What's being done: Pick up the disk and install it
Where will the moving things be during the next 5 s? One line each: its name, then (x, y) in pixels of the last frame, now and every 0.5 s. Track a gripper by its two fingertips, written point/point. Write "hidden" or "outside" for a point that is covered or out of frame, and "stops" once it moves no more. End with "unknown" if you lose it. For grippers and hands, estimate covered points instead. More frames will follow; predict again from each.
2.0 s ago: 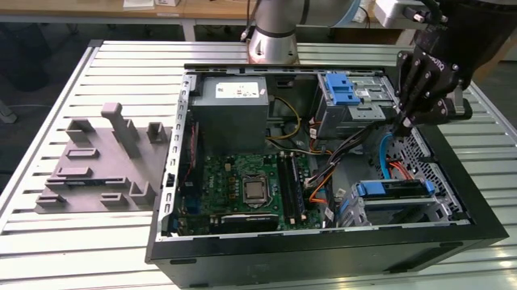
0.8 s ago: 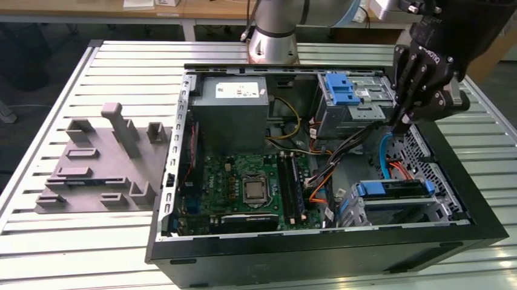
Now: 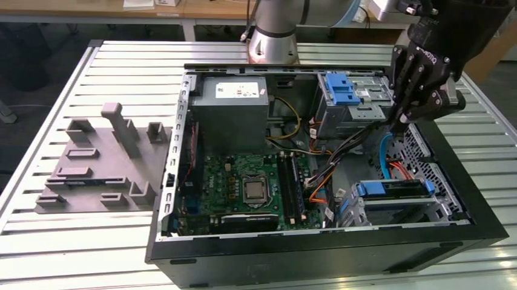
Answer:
gripper: (392, 124)/(396, 130) (390, 127)/(394, 134) (389, 131)/(392, 138) (388, 135)/(392, 141) (390, 138)/(390, 139) (390, 139)/(390, 139) (392, 142)/(395, 145) (394, 145)/(397, 149) (394, 146)/(399, 152) (395, 148)/(397, 151) (392, 146)/(394, 149)

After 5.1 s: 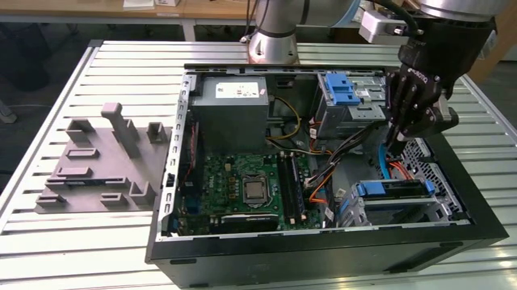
gripper: (392, 146)/(394, 148) (393, 147)/(395, 150) (391, 146)/(392, 149) (390, 147)/(391, 150) (391, 152)/(392, 155) (391, 153)/(393, 156) (390, 153)/(392, 157) (391, 159)/(393, 162) (396, 170)/(398, 173) stops

